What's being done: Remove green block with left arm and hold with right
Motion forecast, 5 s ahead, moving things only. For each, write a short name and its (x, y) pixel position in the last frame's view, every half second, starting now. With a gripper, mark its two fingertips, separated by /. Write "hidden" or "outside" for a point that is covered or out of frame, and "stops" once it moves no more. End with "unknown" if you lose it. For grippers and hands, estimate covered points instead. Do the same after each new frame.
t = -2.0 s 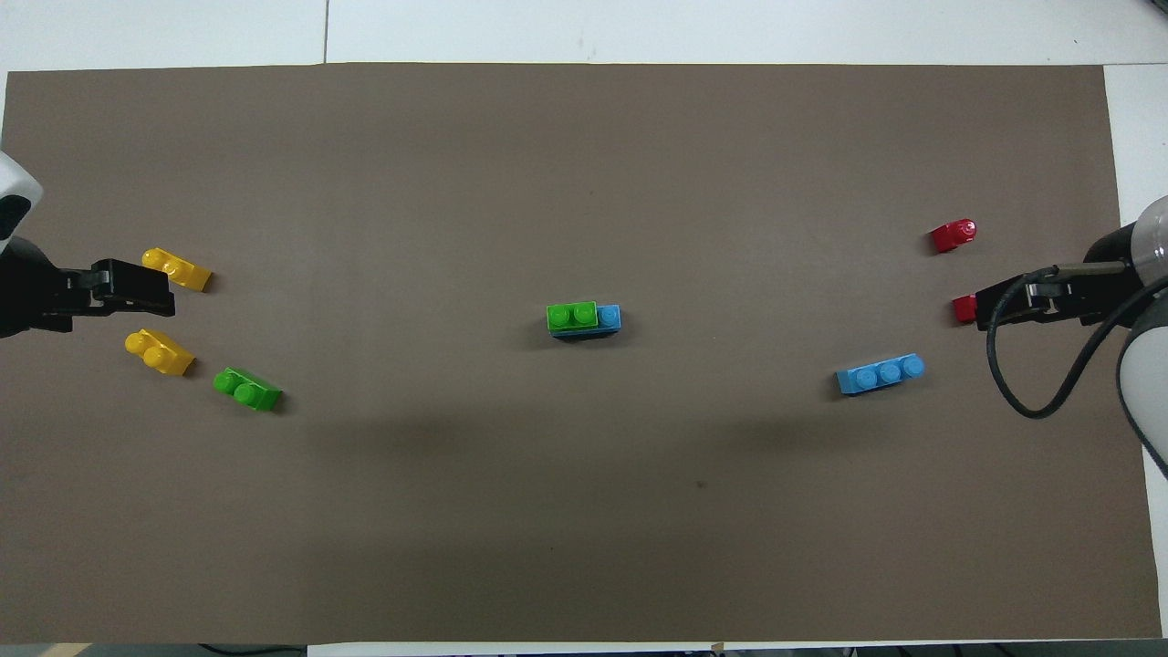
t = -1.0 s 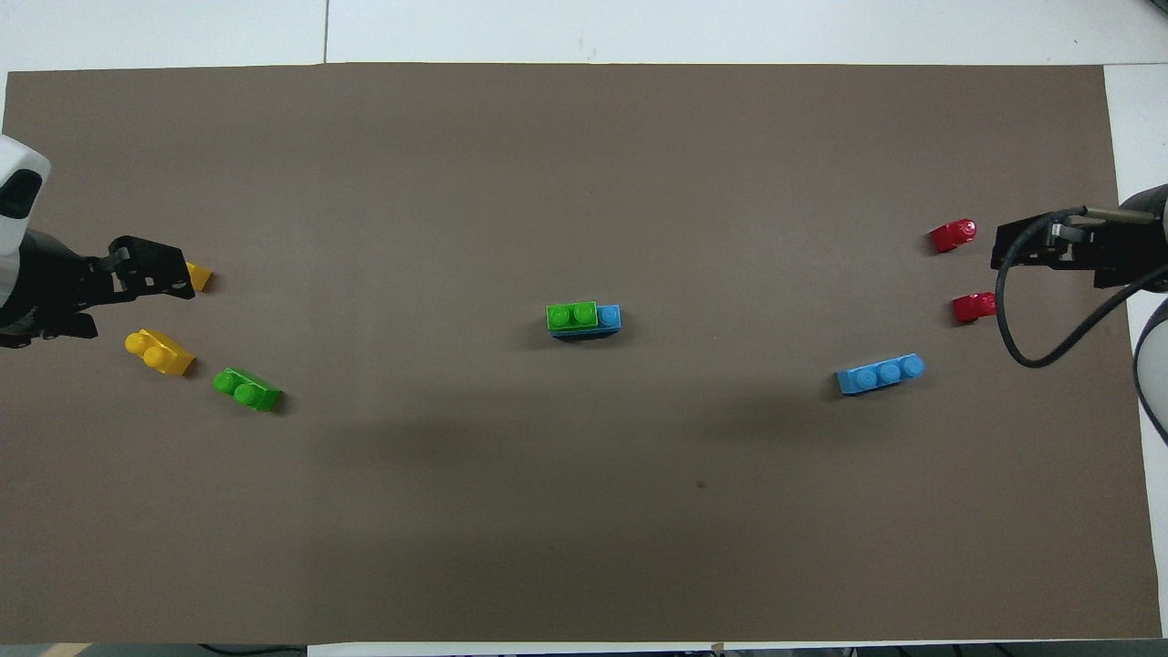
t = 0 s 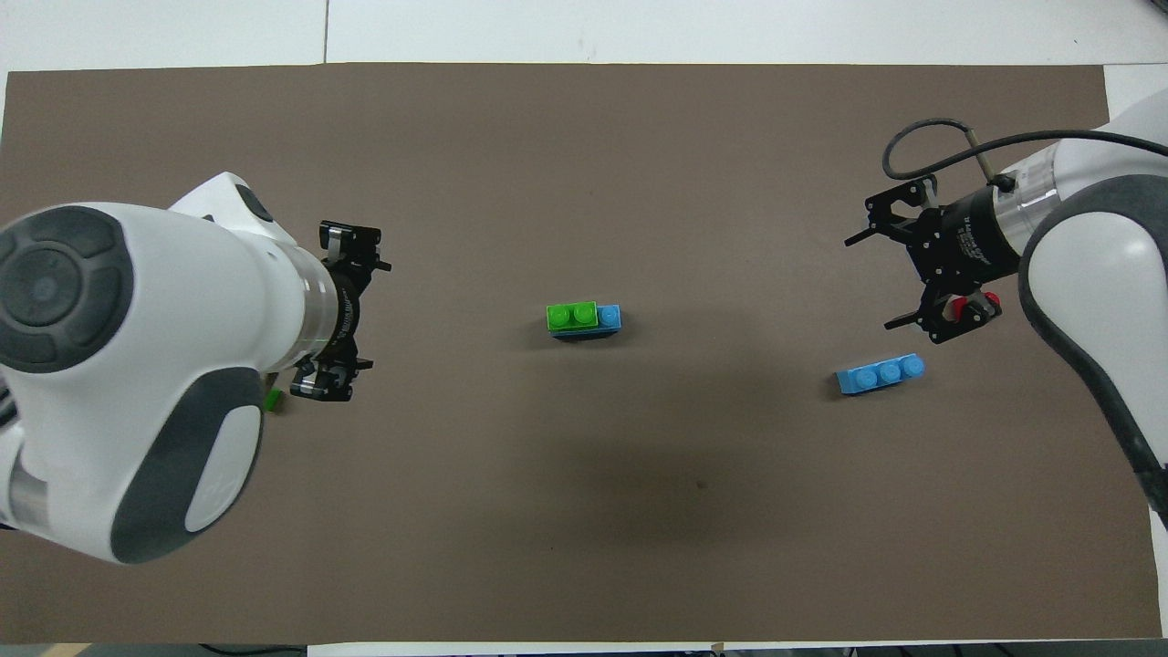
robot's left gripper: (376, 267)/(359, 355) (454, 272)/(457, 353) (499, 268)/(507, 342) (533, 270)/(544, 338) (545, 281)/(558, 347) stops
robot's right gripper: (890, 319)/(853, 244) (792, 313)/(772, 240) (723, 325)/(711, 254) (692, 333)/(685, 265) (671, 326)/(665, 259) (654, 327)/(647, 262) (638, 328)/(633, 265) (626, 332)/(619, 270) (614, 336)/(608, 273) (607, 331)/(602, 281) (604, 317)/(602, 294)

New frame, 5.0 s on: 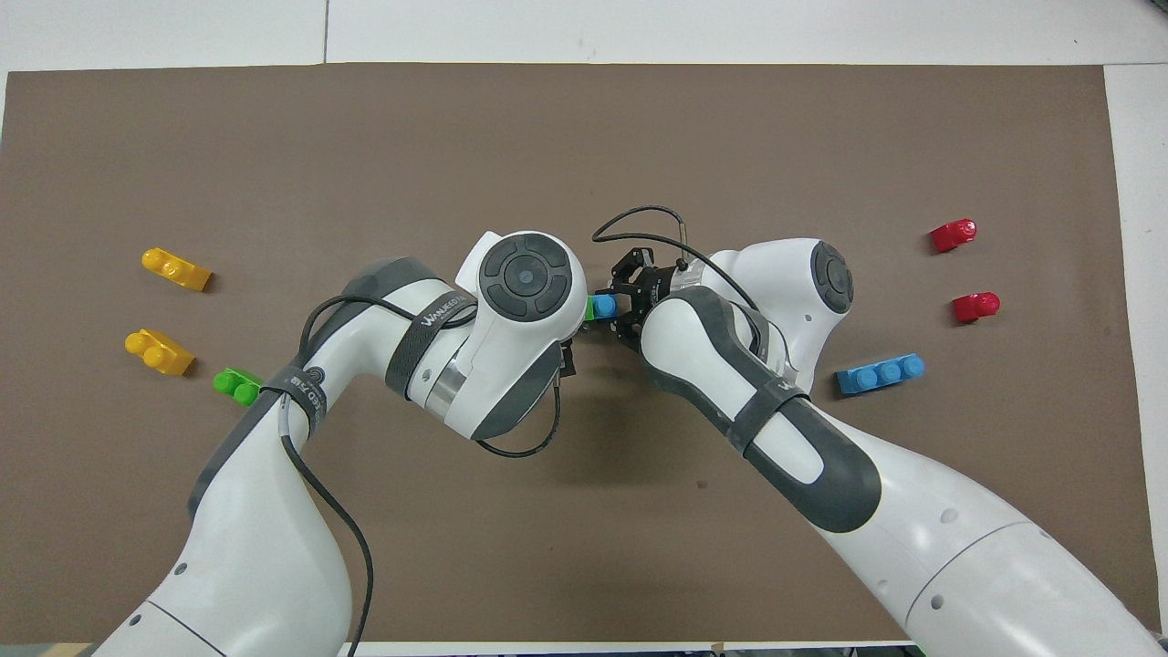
green block: (568, 310) (569, 305) (561, 299) (541, 287) (442, 276) (308, 267) (247, 280) (248, 281) (265, 290) stops
long blue block: (582, 312) (584, 308) (585, 305) (587, 302) (670, 275) (789, 237) (834, 240) (852, 253) stops
robot's left gripper: (546, 284)/(560, 349) (550, 292)/(558, 328) (551, 293)/(556, 317) (535, 278)/(541, 304) (439, 261)/(439, 289) (299, 240)/(289, 266) (240, 257)/(225, 278) (240, 259)/(230, 281) (255, 269)/(246, 290) (263, 262)/(243, 300) (254, 236)/(201, 275)
robot's right gripper: (604, 317)/(602, 294) (605, 313)/(603, 290) (605, 313)/(604, 290) (606, 311)/(605, 288) (676, 263)/(673, 239) (810, 232)/(807, 207) (850, 250)/(845, 227) (866, 261)/(863, 238) (864, 266)/(859, 238) (903, 262)/(873, 203) (961, 245)/(901, 208)

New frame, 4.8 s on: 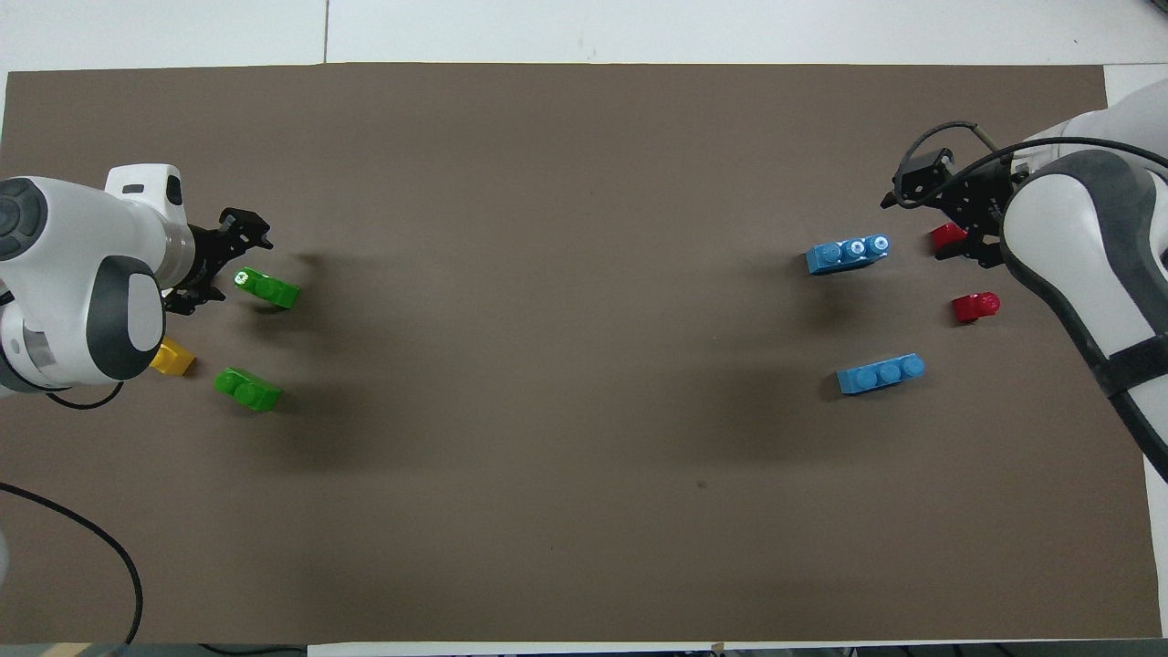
robot's left gripper: (261, 242)/(218, 290) (234, 244)/(165, 266) (202, 262)/(118, 274) (167, 285)/(71, 296) stops
robot's right gripper: (938, 249)/(887, 202) (1001, 249)/(929, 224) (1046, 251)/(964, 254) (1078, 280)/(988, 285) (1068, 268)/(977, 274) (1033, 256)/(943, 266) (1055, 254)/(964, 261) (1072, 278)/(980, 283) (1096, 280)/(1004, 282) (1109, 275)/(1017, 275) (1110, 277)/(1018, 277)

